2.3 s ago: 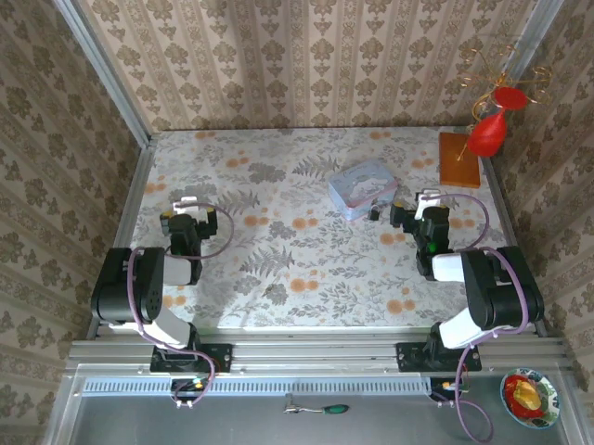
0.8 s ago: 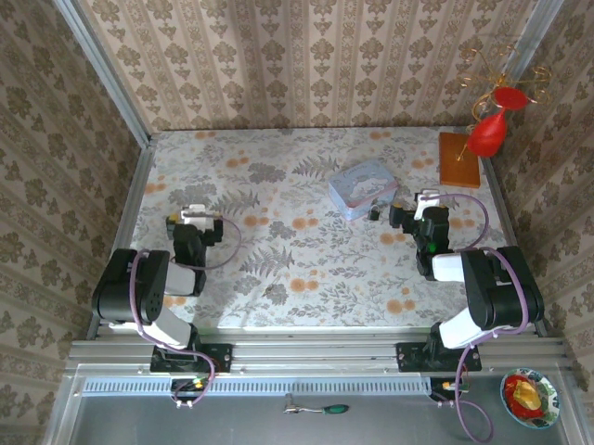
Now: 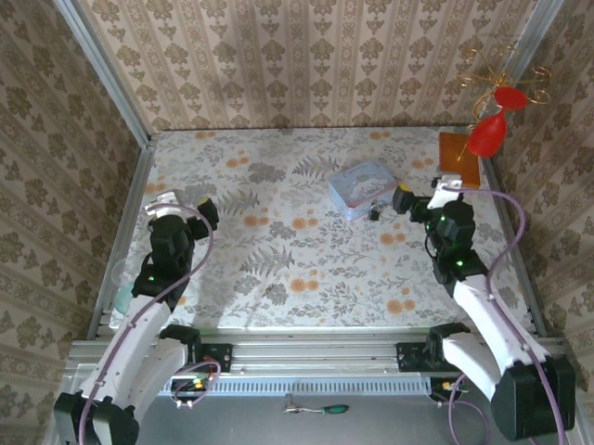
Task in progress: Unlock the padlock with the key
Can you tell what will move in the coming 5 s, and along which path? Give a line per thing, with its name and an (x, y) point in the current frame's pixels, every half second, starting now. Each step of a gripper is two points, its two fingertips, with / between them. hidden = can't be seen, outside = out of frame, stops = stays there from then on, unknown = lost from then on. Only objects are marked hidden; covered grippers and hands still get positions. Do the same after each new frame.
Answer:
small metal key: (266, 292) (266, 292) (266, 292) hidden hidden hidden hidden hidden (317, 247) stops
robot's left gripper: (169, 212)/(203, 201) (196, 227)/(225, 217) (197, 232)/(230, 227) (171, 245)/(205, 235) (169, 249)/(202, 238) (168, 250)/(202, 239) (171, 250)/(204, 239) (212, 238)/(242, 236) (272, 232)/(294, 251) (301, 240)/(312, 261) (310, 242)/(314, 250)
robot's right gripper: (403, 185)/(438, 186) (398, 205)/(425, 212) (313, 256)/(337, 252) (270, 277)/(288, 274) (267, 289)/(279, 287) (267, 290)/(277, 289) (271, 288)/(272, 288) (301, 269)/(302, 269) (322, 240)/(323, 241) (313, 243)/(314, 244) (310, 247)/(310, 247)

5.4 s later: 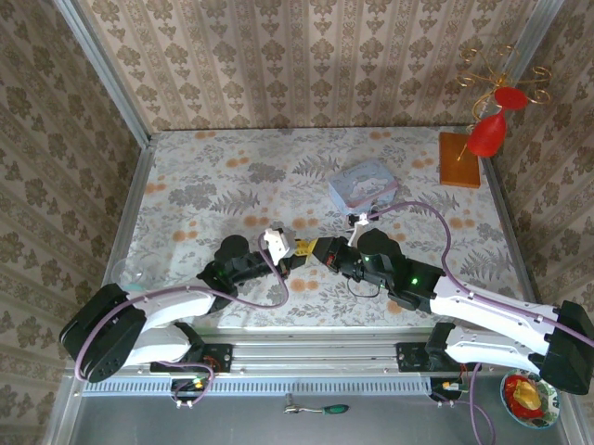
small metal key: (311, 247) (311, 247) (316, 260) (321, 273) (318, 274) (318, 273) (320, 265) (322, 239) (324, 227) (320, 227) (317, 228)
robot's left gripper: (313, 248)/(313, 248) (309, 250)/(309, 250) (307, 250)/(308, 250) (311, 265)/(311, 265) (312, 273)/(312, 274) (313, 277)/(313, 278) (313, 271)/(314, 277) (299, 229)/(306, 243) (311, 219)/(314, 230) (316, 220)/(318, 232) (317, 223)/(318, 226)
robot's right gripper: (311, 246)/(311, 246) (314, 245)/(319, 248) (330, 246)/(343, 240) (322, 276)/(330, 262) (319, 276)/(326, 264) (321, 275)/(324, 269) (323, 270)/(323, 270) (329, 244)/(329, 243) (330, 232)/(330, 232) (325, 230)/(325, 229) (319, 233)/(319, 232)

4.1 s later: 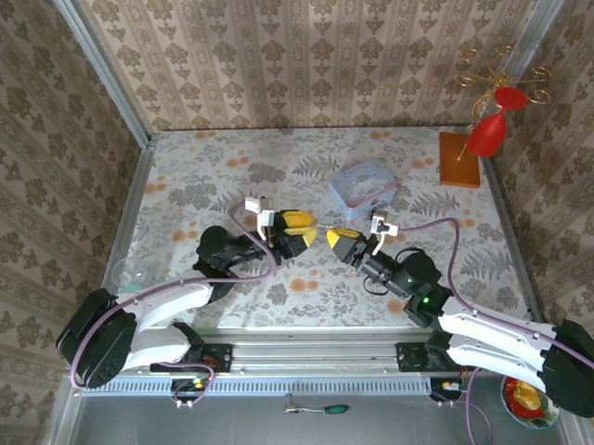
small metal key: (324, 226) (319, 228) (317, 228) (317, 228) (317, 228) (322, 234) (329, 245) (329, 245) (338, 241) (382, 223) (409, 230)
robot's left gripper: (313, 219)/(316, 230) (316, 221)/(318, 232) (317, 223)/(318, 226) (319, 223)/(319, 223) (319, 223)/(319, 224) (318, 225)/(318, 226) (327, 236)/(327, 237) (330, 243)/(330, 243) (330, 239)/(332, 245) (309, 195)/(321, 202) (355, 214)/(370, 218)
robot's right gripper: (330, 232)/(330, 232) (322, 230)/(323, 230) (319, 232)/(320, 232) (321, 231)/(322, 230) (321, 232)/(321, 232) (321, 238)/(328, 232) (327, 251)/(333, 241) (326, 252)/(328, 249) (330, 249)/(331, 249) (391, 229)/(392, 229) (435, 236)/(436, 237)

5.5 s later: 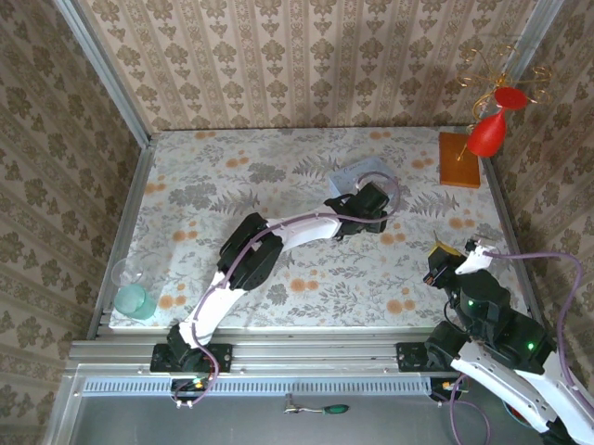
small metal key: (435, 237) (435, 239) (430, 241) (408, 244) (376, 248) (347, 251) (340, 248) (330, 251) (322, 256) stops
light blue tin box: (362, 186) (358, 181) (355, 176) (342, 180) (312, 196) (281, 215) (287, 221) (289, 223) (289, 222) (291, 221) (294, 221)
robot's left gripper: (362, 216)/(379, 219) (357, 204)/(375, 207) (351, 200)/(365, 202) (337, 202)/(346, 202) (287, 222)/(296, 221) (276, 247)/(285, 247) (288, 255)/(301, 256) (285, 254)/(299, 255) (292, 249)/(296, 249) (295, 246)/(298, 246) (300, 239)/(302, 238)
robot's right gripper: (436, 244)/(436, 244) (435, 247)/(436, 247) (431, 249)/(432, 249) (412, 252)/(413, 252) (378, 255)/(379, 256) (348, 255)/(349, 255) (344, 254)/(345, 254) (334, 257)/(335, 257) (325, 262)/(326, 263) (328, 260)/(329, 260) (320, 259)/(320, 259)

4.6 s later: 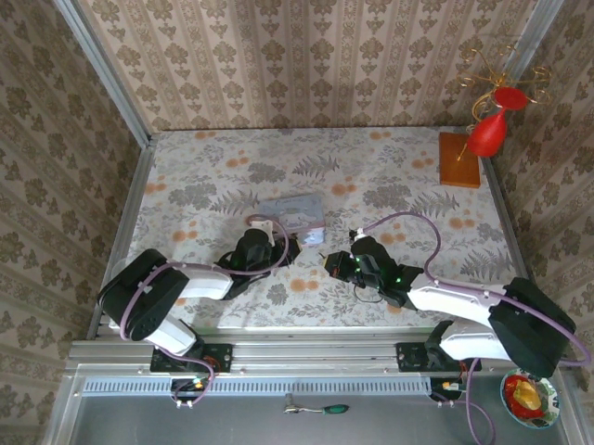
small metal key: (321, 255) (319, 252) (317, 249) (317, 248) (317, 245) (318, 242) (318, 240) stops
light blue tin box: (291, 221) (294, 221) (297, 221) (300, 219) (303, 219) (304, 217) (305, 215) stops
small black padlock: (296, 238) (300, 237) (305, 237) (308, 236) (310, 236) (312, 235) (313, 233) stops
robot's left gripper: (297, 244)/(299, 244) (301, 239)/(303, 238) (306, 238)/(307, 237) (308, 236)/(309, 235) (311, 235)/(312, 233) (313, 234)/(314, 232) (314, 232)/(315, 230) stops
robot's right gripper: (326, 261)/(327, 262) (319, 257)/(320, 258) (319, 253)/(320, 253) (322, 255)/(323, 255) (323, 253)/(323, 253) (323, 250)/(323, 250) (324, 247)/(324, 247) (324, 246)/(324, 246) stops

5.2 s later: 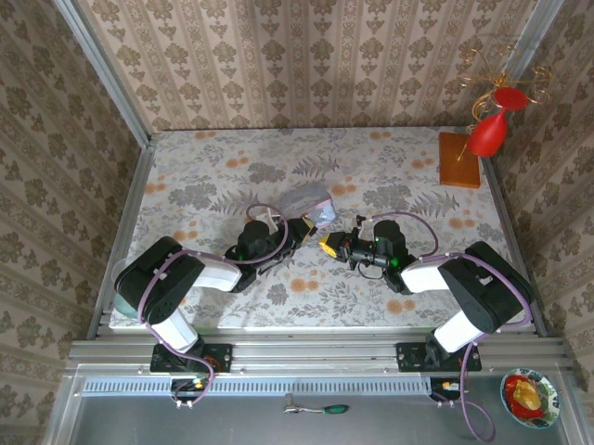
light blue tin box: (303, 211) (305, 210) (304, 210) (305, 210) (310, 211) (315, 212) (318, 214) (321, 219) (322, 223) stops
small black padlock: (312, 228) (313, 227) (313, 227) (313, 227) (317, 225) (320, 224) (322, 224) (321, 229) (317, 238) stops
robot's left gripper: (312, 226)/(313, 225) (314, 227)/(315, 225) (313, 227)/(314, 225) (313, 227)/(314, 225) (317, 225)/(319, 223) (319, 222)/(320, 221) (319, 222)/(321, 221) (322, 233)/(324, 232) (317, 242)/(319, 241) stops
robot's right gripper: (321, 241)/(321, 242) (327, 237)/(327, 237) (323, 237)/(323, 238) (319, 239)/(319, 240) (325, 235)/(325, 236) (325, 231)/(326, 232) (325, 230)/(326, 232) (345, 230)/(354, 235) (332, 267)/(344, 257) (324, 262)/(335, 252) (319, 262)/(329, 251)

